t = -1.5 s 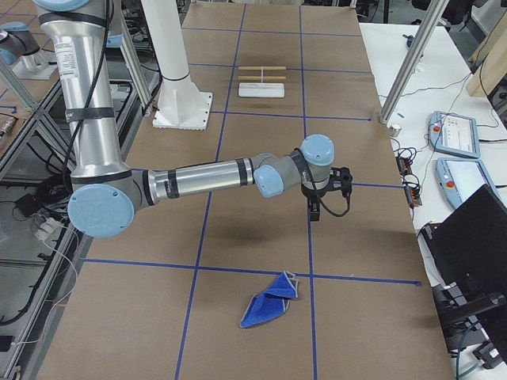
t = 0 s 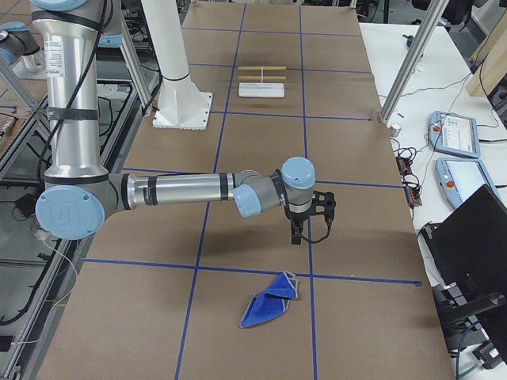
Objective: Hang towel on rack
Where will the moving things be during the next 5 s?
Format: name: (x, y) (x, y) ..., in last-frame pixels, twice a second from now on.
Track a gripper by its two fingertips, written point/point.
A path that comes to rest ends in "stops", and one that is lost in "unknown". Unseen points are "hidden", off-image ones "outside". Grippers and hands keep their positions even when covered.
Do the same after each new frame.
robot's right gripper: (298, 216)/(297, 240) (295, 226)/(294, 251) (295, 253)/(294, 277) (301, 272)/(302, 296) (305, 278)/(305, 298) (301, 282)/(301, 290) (305, 280)/(305, 292) (294, 284)/(294, 306) (294, 285)/(294, 305) (293, 292)/(293, 299) (295, 292)/(295, 292)

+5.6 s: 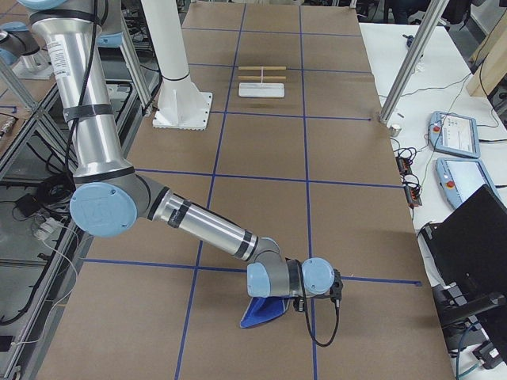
blue towel: (270, 301) (270, 301) (270, 301) (270, 301) (284, 288) (305, 268) (323, 241) (318, 173) (312, 113) (305, 85) (298, 79)
robot's left gripper: outside/(294, 2) outside/(294, 2) outside/(294, 2) outside/(294, 1) outside/(294, 1) outside/(294, 1) outside/(296, 2) outside/(305, 0) (303, 10)/(307, 8) (301, 18)/(309, 15) (296, 23)/(312, 17)
robot's right gripper: (295, 284)/(295, 296) (293, 283)/(293, 300) (291, 285)/(291, 301) (290, 287)/(290, 299) (294, 289)/(294, 290) (314, 270)/(314, 271) (339, 219)/(339, 220) (341, 141)/(341, 141) (323, 88)/(323, 88) (313, 60)/(313, 60) (305, 48)/(305, 48)

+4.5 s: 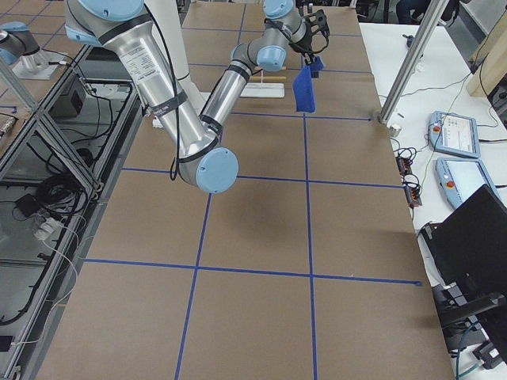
blue towel: (306, 85) (299, 80) (292, 74) (289, 73) (286, 71) (281, 68) (278, 66) stops
robot's left gripper: (301, 18)/(309, 14) (297, 22)/(312, 16) (285, 31)/(303, 27) (283, 32)/(302, 29) (281, 37)/(301, 33) (281, 40)/(301, 36) (281, 41)/(300, 37) (281, 43)/(296, 40) (287, 43)/(288, 43) stops
robot's right gripper: (314, 61)/(314, 61) (306, 48)/(306, 49) (297, 46)/(297, 46) (293, 45)/(293, 45) (289, 42)/(290, 43) (284, 39)/(284, 39) (281, 36)/(281, 37) (282, 35)/(282, 35) (283, 34)/(283, 35) (281, 34)/(290, 37) (279, 49)/(294, 59)

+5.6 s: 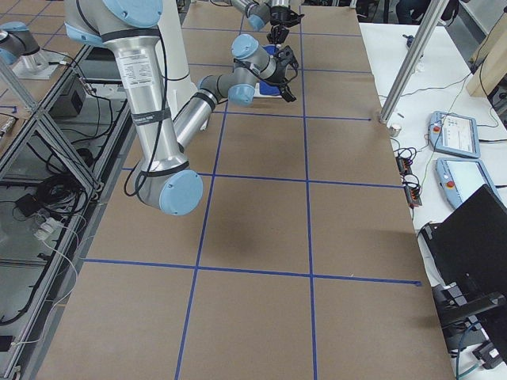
blue towel: (270, 69) (267, 69) (267, 68) (266, 68) (266, 69) (269, 79) stops
robot's left gripper: (276, 55)/(276, 55) (269, 56)/(269, 56) (270, 56)/(271, 55) (272, 54)/(272, 54) (272, 55)/(273, 55) (269, 56)/(278, 54) (278, 47)/(290, 44) (294, 32)/(302, 28) (305, 18)/(309, 19) outside/(306, 6) outside/(297, 2)
robot's right gripper: (287, 84)/(294, 101) (296, 105)/(302, 123) (302, 115)/(307, 134) (304, 118)/(308, 137) (304, 118)/(309, 137) (304, 119)/(309, 137) (308, 126)/(311, 145) (316, 152)/(318, 173) (305, 188)/(309, 212) (301, 213)/(304, 238) (298, 225)/(300, 252)

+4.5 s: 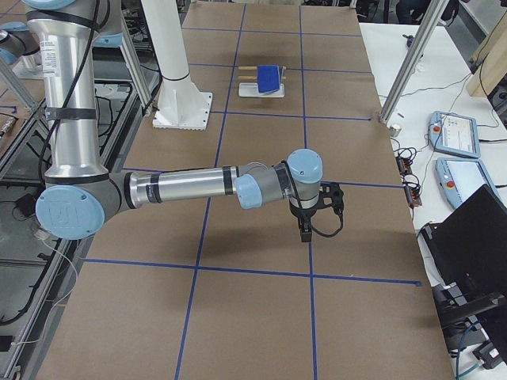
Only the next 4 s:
robot's left gripper: outside/(307, 7) outside/(298, 2) outside/(290, 4) stops
robot's right gripper: (301, 212)/(305, 237) (298, 225)/(300, 252) (298, 222)/(301, 249) (302, 215)/(305, 241) (303, 213)/(307, 239) stops

